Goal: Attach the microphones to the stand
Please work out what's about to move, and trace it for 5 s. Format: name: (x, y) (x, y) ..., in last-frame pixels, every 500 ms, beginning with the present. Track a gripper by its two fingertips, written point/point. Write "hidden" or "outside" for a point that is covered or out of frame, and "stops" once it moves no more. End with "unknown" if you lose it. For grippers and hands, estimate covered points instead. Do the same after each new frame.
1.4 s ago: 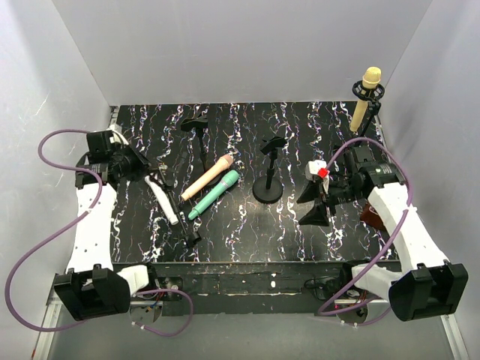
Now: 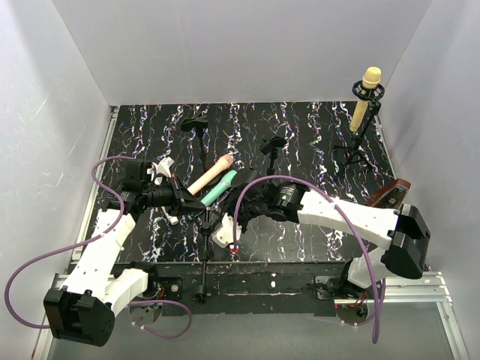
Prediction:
black tripod microphone stand: (205, 244) (215, 238) (225, 231) (234, 212) (234, 190) (233, 184) (233, 183) (233, 183) (233, 183) (228, 193) (233, 226)
robot's left gripper: (205, 207)/(205, 207) (197, 201)/(210, 185) (170, 178)/(189, 170) (152, 161)/(173, 157) (170, 164)/(181, 172) (192, 167)/(195, 166) (198, 162)/(204, 158) (235, 167)/(248, 166) (218, 163)/(232, 162) (226, 163)/(226, 163) (237, 216)/(238, 216)
robot's right gripper: (223, 207)/(220, 205) (234, 213)/(233, 212) (254, 227)/(253, 225) (268, 217)/(268, 216) (265, 203)/(265, 202) (263, 202)/(263, 201) (260, 201)/(260, 200) (260, 201)/(260, 200) (260, 204)/(260, 203) (261, 215)/(261, 204) (286, 233)/(276, 203)

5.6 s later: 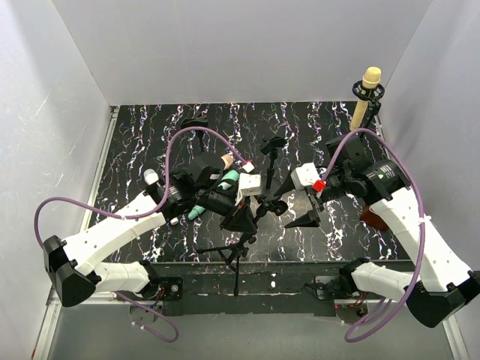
black tripod microphone stand: (246, 237) (250, 225) (253, 212) (251, 207) stops
green microphone: (215, 193) (215, 193) (215, 193) (215, 193) (215, 193) (215, 193) (215, 193) (215, 193) (215, 194) (215, 191) (213, 156)
peach microphone: (208, 177) (208, 177) (208, 177) (208, 177) (208, 177) (208, 177) (208, 177) (208, 177) (207, 176) (209, 177) (228, 190)
robot's left gripper: (257, 231)/(257, 232) (255, 225)/(255, 226) (263, 211)/(263, 212) (260, 201)/(261, 203) (246, 192)/(254, 215) (204, 184)/(225, 194) (189, 193)/(213, 195) (201, 199)/(221, 203) (205, 204)/(219, 209) (210, 202)/(216, 204) (207, 172)/(213, 175)
robot's right gripper: (284, 227)/(274, 196) (278, 224)/(268, 196) (288, 200)/(288, 170) (295, 206)/(298, 179) (297, 206)/(300, 180) (300, 219)/(307, 195) (300, 231)/(306, 213) (296, 231)/(302, 214) (295, 231)/(301, 214) (296, 232)/(301, 214) (306, 211)/(310, 186)

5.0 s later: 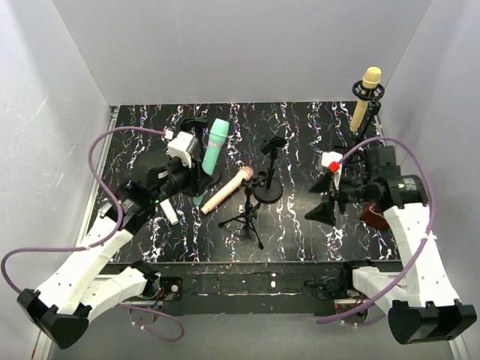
green microphone: (211, 158) (241, 125) (288, 125) (306, 125) (298, 132) (275, 133) (269, 137) (273, 144) (266, 145) (240, 134) (241, 137)
robot's left gripper: (207, 175)/(213, 178) (233, 142)/(237, 146) (286, 145)/(291, 150) (302, 145)/(307, 149) (279, 153)/(297, 170) (219, 170)/(240, 189) (217, 190)/(239, 206) (231, 195)/(251, 208) stops
robot's right gripper: (305, 215)/(309, 191) (308, 194)/(312, 167) (302, 150)/(304, 136) (298, 128)/(300, 121) (293, 135)/(293, 129) (264, 139)/(264, 131) (257, 142)/(259, 134) (261, 155)/(262, 146) (265, 164)/(266, 149) (270, 179)/(271, 160) (281, 198)/(279, 177)

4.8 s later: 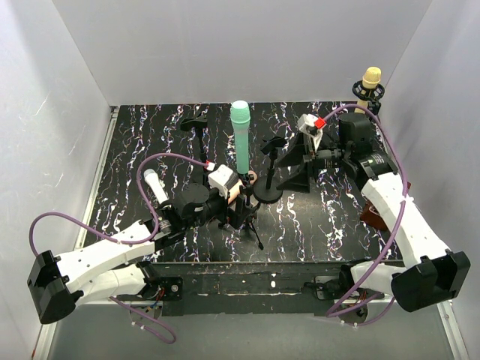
black tripod microphone stand: (247, 208) (247, 208) (247, 208) (247, 208) (247, 208) (247, 208) (243, 208) (221, 203) (197, 186) (175, 166) (162, 144)
green microphone: (241, 137) (241, 137) (241, 137) (241, 137) (241, 137) (241, 137) (241, 134) (250, 138) (228, 123) (193, 99) (170, 74)
robot's left gripper: (232, 194)/(252, 209) (228, 193)/(249, 207) (224, 202)/(244, 216) (234, 201)/(251, 220) (242, 195)/(255, 209) (246, 189)/(255, 197) (253, 193)/(254, 193) (228, 189)/(229, 190) (199, 168)/(200, 169) (175, 153)/(176, 153) (150, 129)/(151, 129)
robot's right gripper: (276, 186)/(276, 165) (288, 220)/(286, 198) (293, 226)/(293, 204) (294, 224)/(296, 201) (295, 225)/(296, 202) stops

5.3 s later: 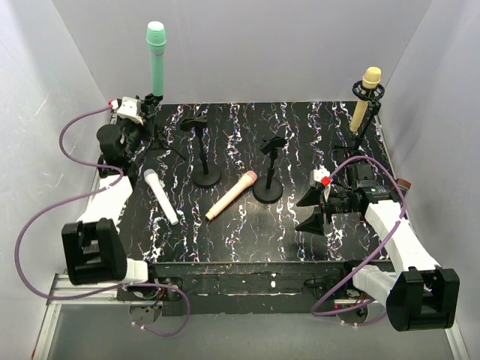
black tripod microphone stand: (155, 128) (163, 127) (169, 130) stops
green microphone: (157, 58) (164, 60) (174, 66) (182, 67) stops
robot's left gripper: (153, 114)/(154, 114) (165, 113)/(166, 113) (169, 116)/(170, 117) (175, 116)/(176, 116) (172, 117)/(179, 121) (168, 119)/(183, 126) (157, 121)/(178, 128) (146, 140)/(167, 137) (175, 176)/(191, 170) (220, 206)/(241, 216) (219, 200)/(239, 211)

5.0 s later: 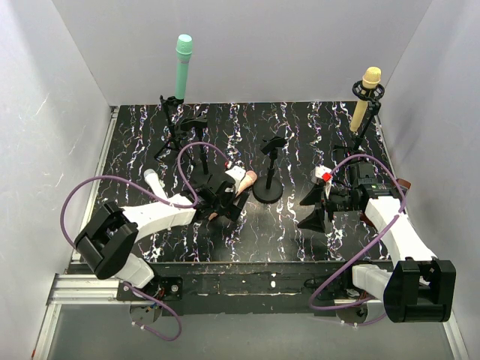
peach microphone: (232, 195) (233, 196) (232, 196) (231, 197) (236, 172) (262, 150) (300, 129) (312, 128) (311, 128) (308, 141) (306, 155)
robot's left gripper: (219, 200)/(238, 211) (219, 207)/(235, 215) (222, 210)/(228, 212) (222, 212)/(229, 215) (226, 197)/(232, 199) (254, 167)/(259, 171) (290, 151)/(294, 155) (303, 153)/(308, 156) (303, 151)/(309, 153) (274, 141)/(289, 155) (292, 143)/(301, 152)
robot's right gripper: (297, 225)/(300, 204) (298, 225)/(300, 205) (302, 221)/(306, 201) (303, 224)/(306, 202) (305, 222)/(308, 199) (303, 205)/(303, 181) (294, 171)/(295, 157) (292, 139)/(295, 137) (288, 144)/(290, 142) (290, 165)/(291, 160) (290, 177)/(290, 171)

